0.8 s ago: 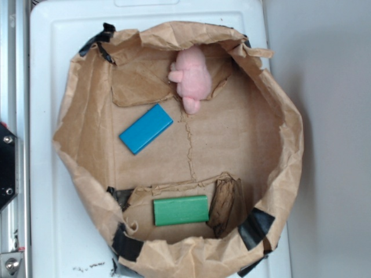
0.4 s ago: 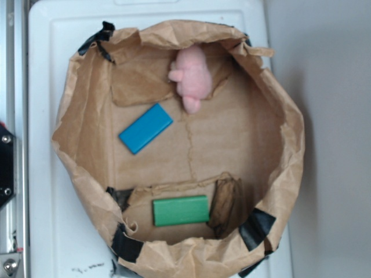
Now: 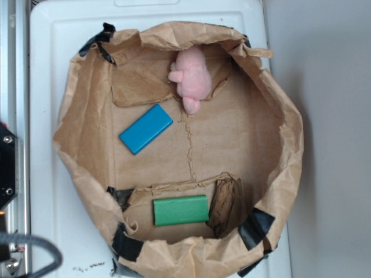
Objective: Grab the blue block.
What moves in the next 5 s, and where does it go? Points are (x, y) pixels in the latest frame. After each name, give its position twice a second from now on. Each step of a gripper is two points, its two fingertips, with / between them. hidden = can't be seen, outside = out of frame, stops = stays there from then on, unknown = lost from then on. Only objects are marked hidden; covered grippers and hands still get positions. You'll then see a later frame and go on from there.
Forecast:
robot's right gripper: outside/(4, 236) (69, 136)/(85, 212) (65, 126)/(83, 199) (86, 127)/(110, 195) (151, 129)/(175, 186) (161, 114)/(180, 164) (164, 110)/(187, 158) (142, 98)/(164, 145) (134, 96)/(157, 144) (142, 103)/(166, 148) (144, 115)/(165, 157)

